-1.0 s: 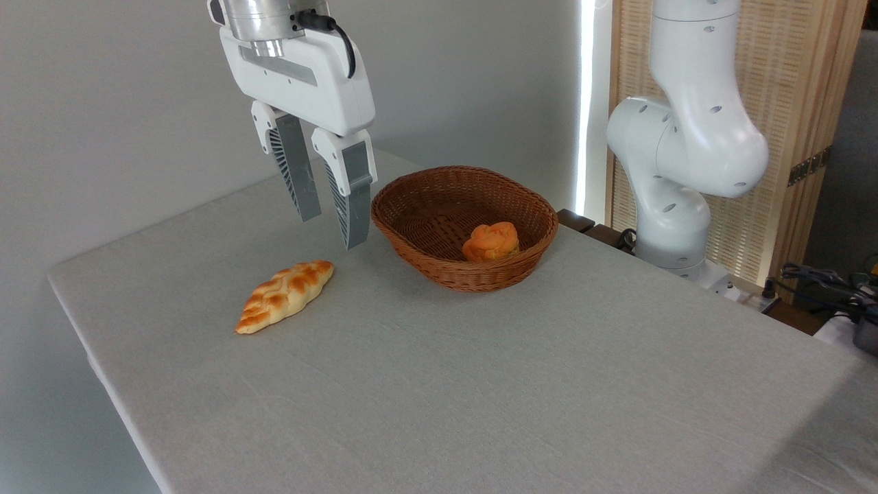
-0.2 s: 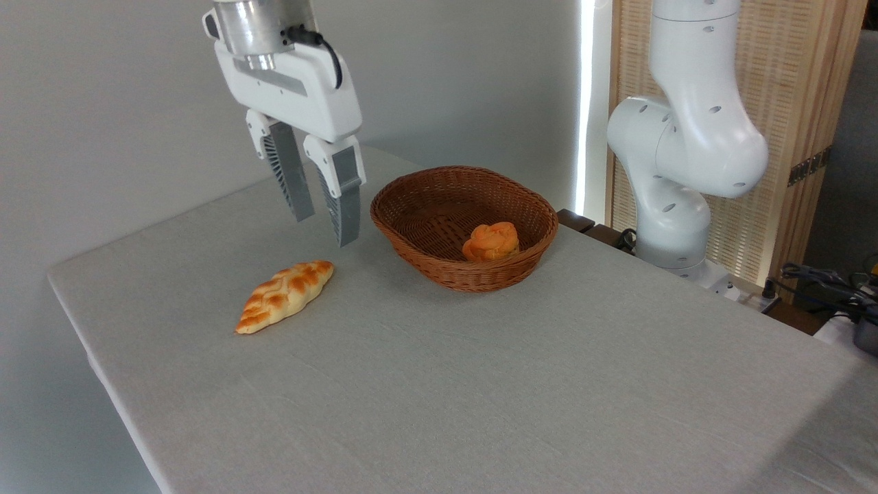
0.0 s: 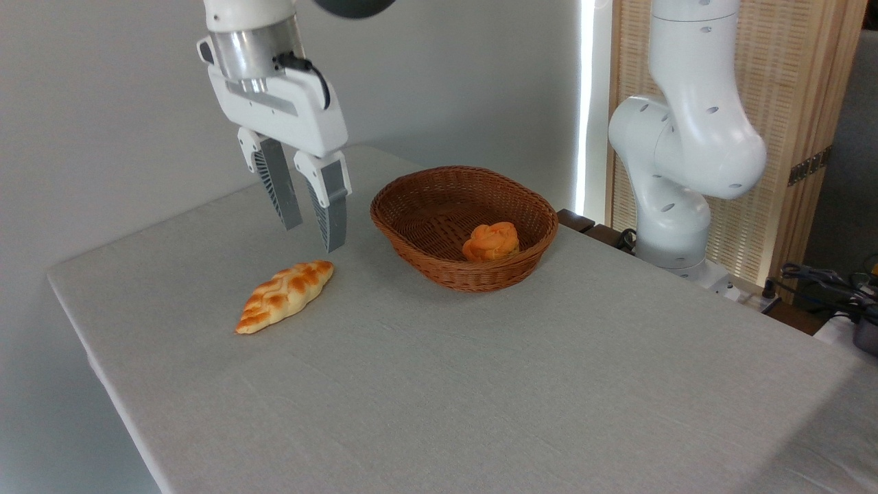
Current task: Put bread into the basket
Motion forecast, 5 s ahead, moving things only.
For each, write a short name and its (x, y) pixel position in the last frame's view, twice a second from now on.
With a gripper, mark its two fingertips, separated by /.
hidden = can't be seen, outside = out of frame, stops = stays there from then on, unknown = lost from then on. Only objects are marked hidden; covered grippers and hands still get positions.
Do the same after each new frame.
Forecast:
long braided bread: (285, 296) (285, 296) (285, 296) (285, 296) (285, 296) (298, 267) (357, 213) (449, 191) (461, 222) stops
robot gripper: (294, 226)/(336, 248) (281, 260)/(324, 280) (271, 271)/(314, 292) (273, 274)/(313, 294) (278, 277)/(309, 293) (298, 250)/(317, 259) (357, 197)/(374, 204) (447, 178)/(461, 184) (439, 178)/(462, 192) (368, 159)/(398, 178) (346, 174)/(381, 196)

